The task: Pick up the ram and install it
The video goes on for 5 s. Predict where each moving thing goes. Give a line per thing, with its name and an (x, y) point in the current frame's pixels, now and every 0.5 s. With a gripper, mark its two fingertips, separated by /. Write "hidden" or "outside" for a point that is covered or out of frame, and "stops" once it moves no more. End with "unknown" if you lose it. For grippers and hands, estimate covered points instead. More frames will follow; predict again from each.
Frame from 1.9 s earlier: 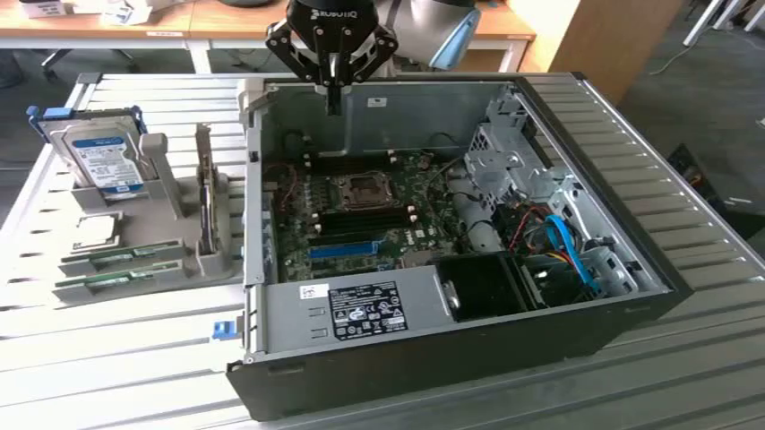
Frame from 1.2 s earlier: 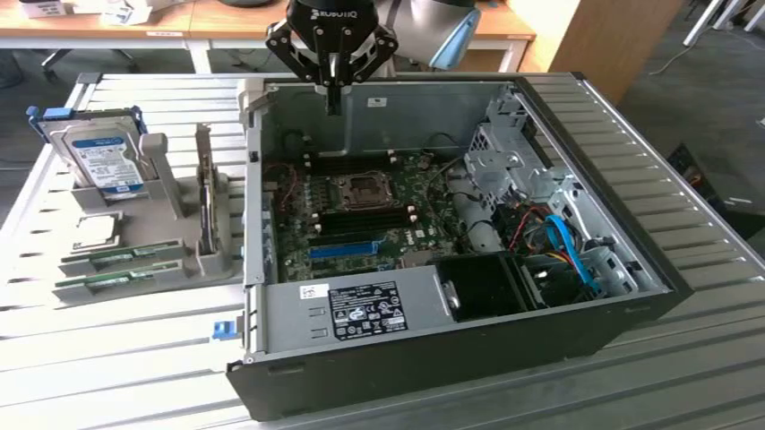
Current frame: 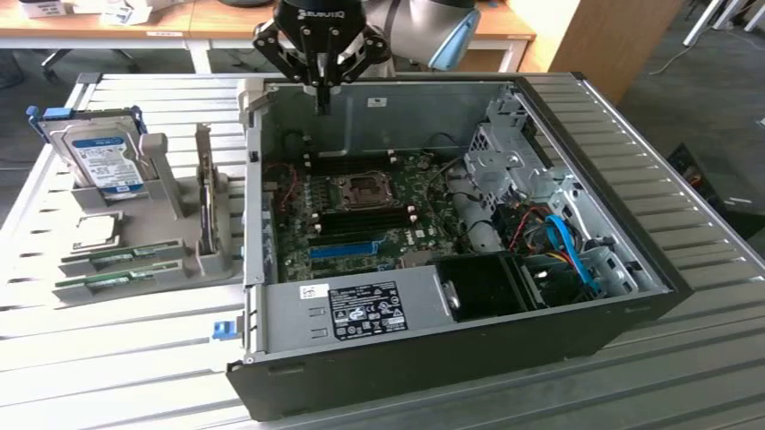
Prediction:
black robot gripper: (320, 115)/(327, 115) (304, 115)/(311, 115) (286, 116)/(293, 116) (265, 118)/(272, 118) (243, 120)/(251, 119) (222, 121)/(231, 120) (200, 123)/(208, 121) (177, 124)/(185, 123) (153, 125)/(162, 124) (130, 126)/(139, 125) (108, 128)/(117, 127)

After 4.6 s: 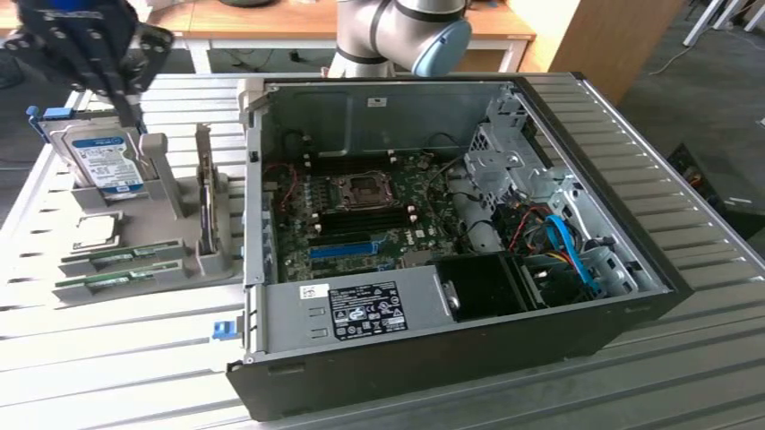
black robot gripper: (126, 127)/(134, 125) (103, 128)/(113, 127) (90, 129)/(100, 128) (84, 129)/(93, 128) (78, 129)/(88, 128) (74, 130)/(85, 129) (72, 135)/(83, 133) stops

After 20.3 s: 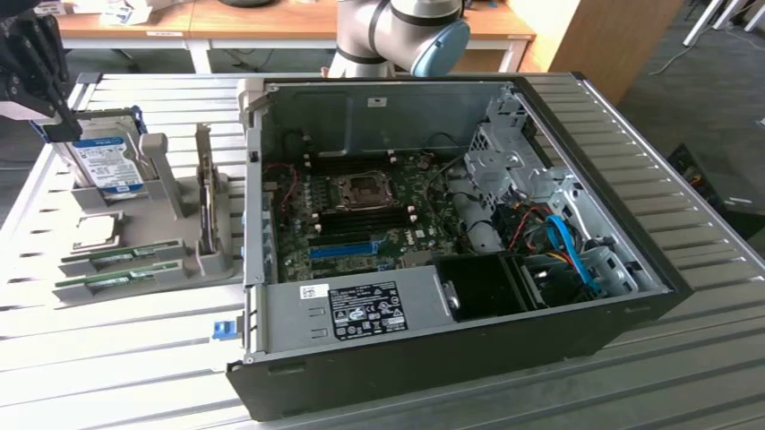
black robot gripper: (63, 142)/(68, 136) (63, 142)/(68, 136) (63, 142)/(68, 136) (63, 142)/(68, 136) (63, 142)/(68, 136) (63, 145)/(69, 133) (63, 150)/(71, 130) (66, 155)/(74, 134) (69, 161)/(78, 140) (74, 167)/(82, 146) (78, 174)/(85, 153)

